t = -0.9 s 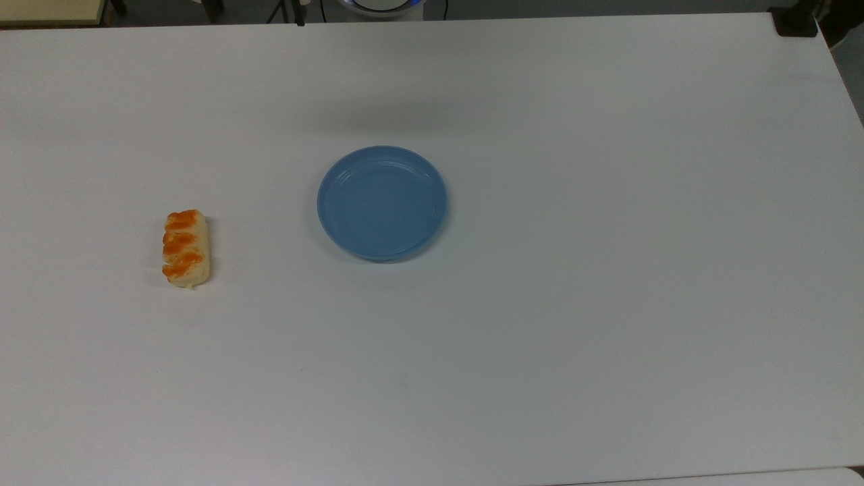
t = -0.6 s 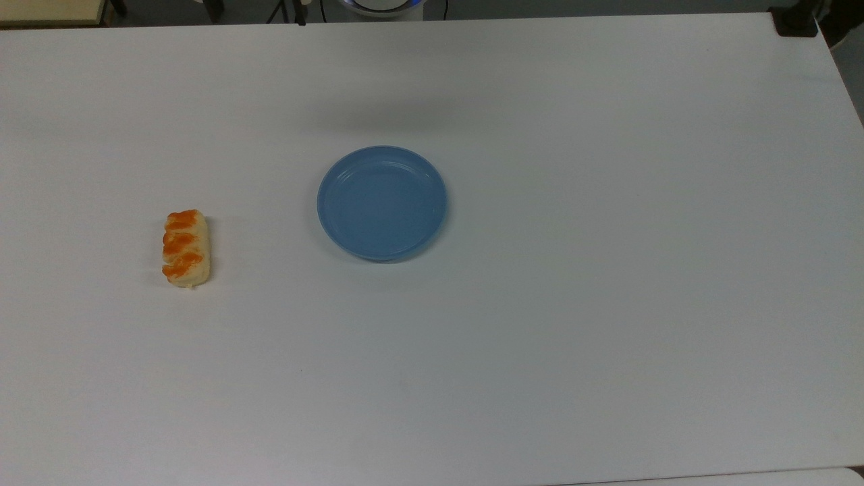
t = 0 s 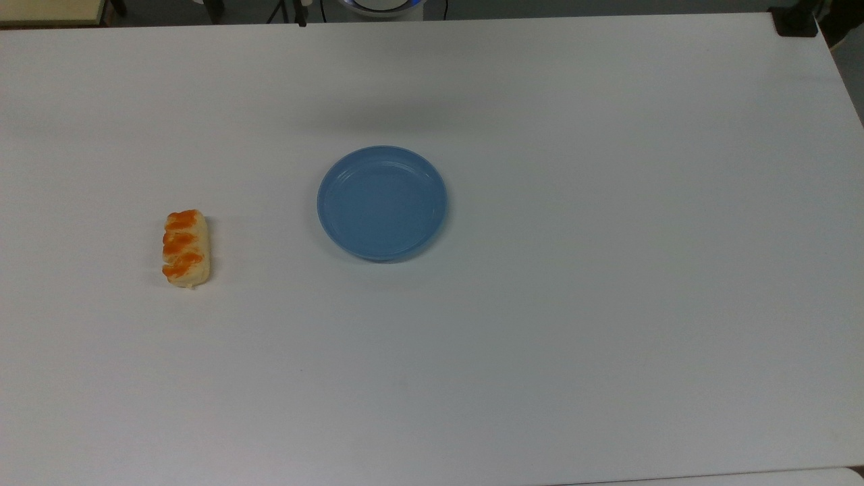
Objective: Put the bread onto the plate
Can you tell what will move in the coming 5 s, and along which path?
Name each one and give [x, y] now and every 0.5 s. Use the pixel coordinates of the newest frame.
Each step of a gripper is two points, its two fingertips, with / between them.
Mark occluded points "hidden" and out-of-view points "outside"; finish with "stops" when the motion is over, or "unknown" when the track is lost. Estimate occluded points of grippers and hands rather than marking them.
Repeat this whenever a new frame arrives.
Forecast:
bread roll with orange top: [186, 248] [186, 248] [186, 248] [186, 248] [186, 248] [186, 248] [202, 225] [279, 177] [361, 160] [385, 186] [389, 205]
gripper: [221, 19]/[299, 22] [162, 23]/[240, 21] [93, 106]/[166, 109] [110, 185]/[176, 189] [137, 231]/[199, 239] [159, 235]/[202, 239] [182, 234]/[197, 235] [263, 160]/[277, 160] [361, 140]/[375, 141] [381, 178]/[394, 179] [375, 197]/[400, 198]

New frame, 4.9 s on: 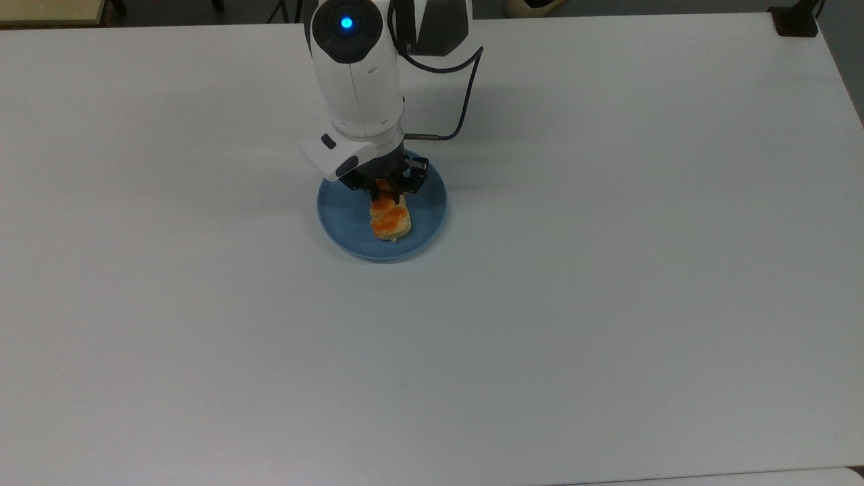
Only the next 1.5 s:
gripper: [378, 197]/[398, 198] [354, 187]/[412, 191] [278, 81]/[346, 94] outside/[276, 10]

